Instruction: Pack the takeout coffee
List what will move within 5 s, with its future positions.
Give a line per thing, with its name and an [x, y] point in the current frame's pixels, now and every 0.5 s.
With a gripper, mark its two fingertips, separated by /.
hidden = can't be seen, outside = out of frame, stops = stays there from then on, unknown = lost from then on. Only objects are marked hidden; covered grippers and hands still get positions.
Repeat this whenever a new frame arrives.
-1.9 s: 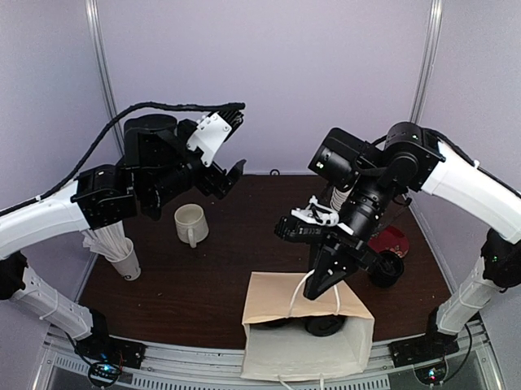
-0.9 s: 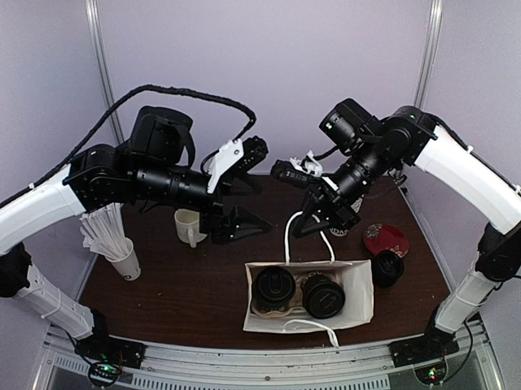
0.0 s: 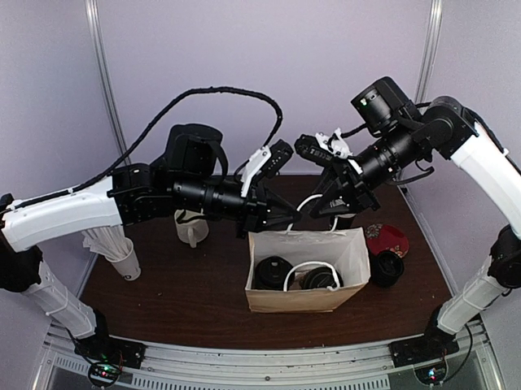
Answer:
brown paper bag: [306, 271] [306, 271] [306, 273] [307, 286] [308, 306] [307, 314] [306, 322] [307, 316] [305, 311] [308, 313] [311, 311]
black lidded coffee cup: [272, 279] [272, 279] [272, 280] [273, 285] [273, 292] [273, 296] [273, 301] [273, 297] hidden hidden hidden
robot's left gripper: [300, 216]/[300, 216] [301, 221]/[301, 221] [308, 231]/[308, 231] [301, 228]/[308, 241] [237, 193]/[254, 223] [237, 221]/[258, 237] [248, 232]/[267, 247] [254, 251]/[271, 263] [259, 254]/[273, 266] [261, 258]/[274, 269] [264, 259]/[277, 269]
robot's right gripper: [311, 215]/[309, 206] [356, 232]/[341, 209] [324, 269]/[322, 264] [324, 318]/[320, 313] [312, 315]/[309, 310] [307, 335]/[302, 330] [310, 356]/[304, 351] [296, 337]/[285, 323] [284, 330]/[271, 309] [290, 336]/[281, 323] [295, 339]/[289, 332]

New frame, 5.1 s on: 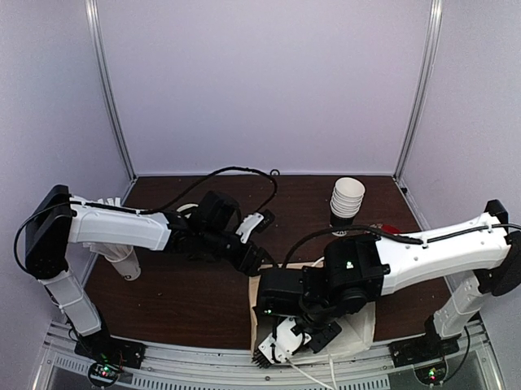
brown paper bag: [312, 310] [312, 290] [306, 275] [297, 266] [292, 264] [276, 267] [248, 270] [216, 277] [220, 274] [224, 269] [232, 255]
black lidded coffee cup: hidden hidden hidden hidden hidden hidden hidden [208, 297] [208, 293] [208, 288] [212, 274]
robot's left gripper: [264, 258]/[277, 269] [267, 256]/[280, 267] [263, 254]/[276, 263] [261, 252]/[274, 262] [251, 236]/[266, 246] [226, 190]/[246, 203] [196, 201]/[219, 213] [177, 231]/[200, 240] [161, 180]/[185, 189] [184, 182]/[206, 191] [241, 171]/[241, 171]
robot's right gripper: [298, 340]/[290, 331] [295, 319]/[276, 291] [291, 302]/[271, 261] [280, 301]/[264, 262] [280, 297]/[266, 257] [274, 261]/[266, 218] [255, 257]/[250, 223] [241, 251]/[237, 219] [247, 247]/[242, 212] [257, 230]/[254, 192] [327, 180]/[334, 146]

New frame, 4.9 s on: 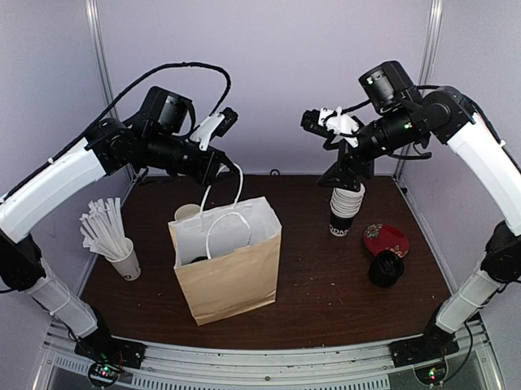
brown paper bag: [228, 260] [256, 225] [272, 258] [267, 269] [261, 279] [257, 287] [260, 288] [267, 263] stops
black lidded coffee cup: [208, 280] [233, 240] [245, 261] [241, 265] [236, 268] [233, 271] [234, 273] [237, 262] stops
black lidded coffee cup: hidden [272, 235] [278, 245] [279, 256] [279, 267] [279, 275] [280, 275] [280, 258] [280, 258] [281, 259] hidden
cardboard cup carrier: hidden [252, 244] hidden hidden hidden [256, 269] [257, 270] [257, 261] [258, 260] [258, 261] hidden
robot's left gripper: [237, 173]/[237, 173] [262, 156]/[262, 156] [286, 200]/[286, 200] [270, 220]/[270, 220] [273, 227]/[273, 228] [273, 230]/[273, 230] [274, 230]/[274, 230] [264, 190]/[264, 190] [269, 198]/[269, 198] stops
robot's right gripper: [318, 184]/[324, 149] [341, 181]/[351, 150] [340, 188]/[350, 158] [338, 193]/[347, 162] [363, 221]/[348, 186] [336, 280]/[319, 255] [325, 275]/[312, 253] [319, 261]/[309, 237] [299, 254]/[293, 238] [297, 279]/[287, 255] [291, 272]/[280, 246]

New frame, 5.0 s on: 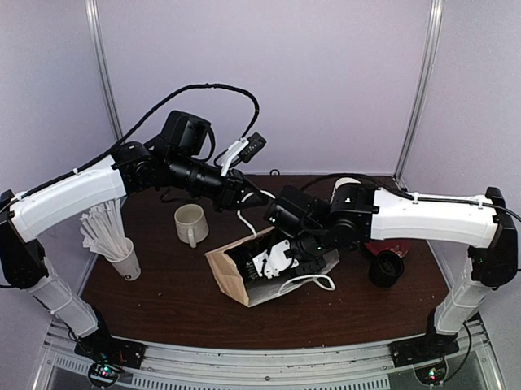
brown paper bag: [271, 263] [271, 264] [272, 264] [273, 265] [274, 260] [269, 250] [265, 243] [263, 238] stops
black lidded coffee cup: hidden hidden [281, 260] [281, 260] [284, 261] [285, 254] [292, 215] [338, 196] [353, 227] [349, 251] [346, 272]
robot's left gripper: [267, 201]/[267, 202] [266, 202]/[266, 202] [265, 206]/[265, 206] [262, 208]/[262, 208] [260, 208]/[260, 208] [251, 204]/[251, 204] [247, 195]/[247, 195] [244, 186]/[245, 186] [246, 181]/[246, 181] [246, 170]/[246, 170] [245, 170]/[245, 170]
robot's right gripper: [291, 272]/[279, 245] [290, 279]/[274, 243] [282, 266]/[273, 244] [283, 263]/[279, 253] [289, 260]/[285, 250] [292, 250]/[288, 240] [315, 207]/[312, 195] [362, 181]/[362, 172] [360, 239]/[360, 235] [350, 258]/[351, 256] [350, 257]/[352, 253]

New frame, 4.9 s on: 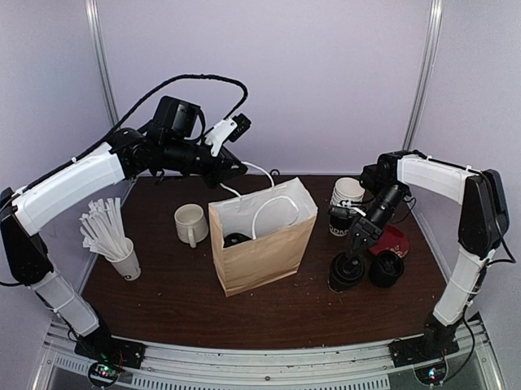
brown paper bag: [261, 236] [261, 236] [261, 236] [261, 236] [261, 236] [261, 236] [262, 237] [263, 239] [265, 244] [267, 251] [271, 259]
black lidded coffee cup: [239, 256] [239, 256] [239, 256] [239, 256] [239, 256] [239, 256] [239, 256] [239, 257] [241, 258] [243, 262] [245, 268]
black lidded coffee cup: [346, 272] [346, 270] [346, 270] [346, 270] [346, 270] [349, 268] [353, 227] [325, 188] [294, 222] [286, 247] [286, 253]
robot's left gripper: [245, 170]/[245, 170] [244, 171]/[244, 171] [244, 171]/[244, 171] [244, 171]/[244, 171] [244, 171]/[244, 171] [244, 171]/[244, 171] [246, 171]/[246, 171] [255, 167]/[255, 167] [258, 167]/[258, 167] [255, 164]/[264, 177] [253, 159]/[263, 178]
robot's right gripper: [349, 257]/[352, 253] [350, 244]/[357, 233] [362, 226]/[364, 205] [358, 269]/[353, 237] [353, 272]/[347, 244] [351, 272]/[346, 249] [361, 228]/[358, 201] [346, 182]/[342, 148] [297, 227]/[288, 195] [302, 268]/[287, 236] [313, 273]/[298, 242]

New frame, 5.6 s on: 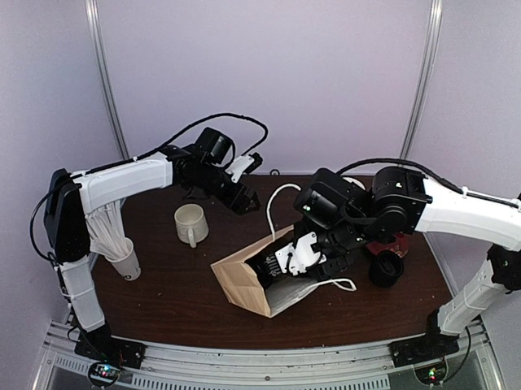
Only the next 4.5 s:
brown paper bag: [275, 269] [276, 276] [277, 285] [276, 276] [273, 272] [272, 271] [272, 274] [273, 277] [269, 267] [264, 264]
black lidded coffee cup: [285, 261] [287, 266] [288, 273] [284, 263] [285, 263] [290, 263] [294, 264] [298, 265] [295, 249] [289, 246]
robot's left gripper: [241, 195]/[259, 208] [242, 191]/[259, 203] [244, 198]/[259, 209] [241, 206]/[256, 217] [205, 179]/[224, 200] [234, 222]/[256, 245] [240, 228]/[259, 247] [249, 234]/[271, 253] [261, 238]/[285, 259] [255, 220]/[280, 235]
robot's right gripper: [309, 271]/[297, 241] [279, 293]/[264, 261] [299, 295]/[284, 265] [299, 283]/[286, 253] [292, 268]/[284, 236] [299, 271]/[291, 239] [303, 270]/[296, 239] [307, 269]/[300, 237] [302, 258]/[298, 228] [286, 252]/[284, 222]

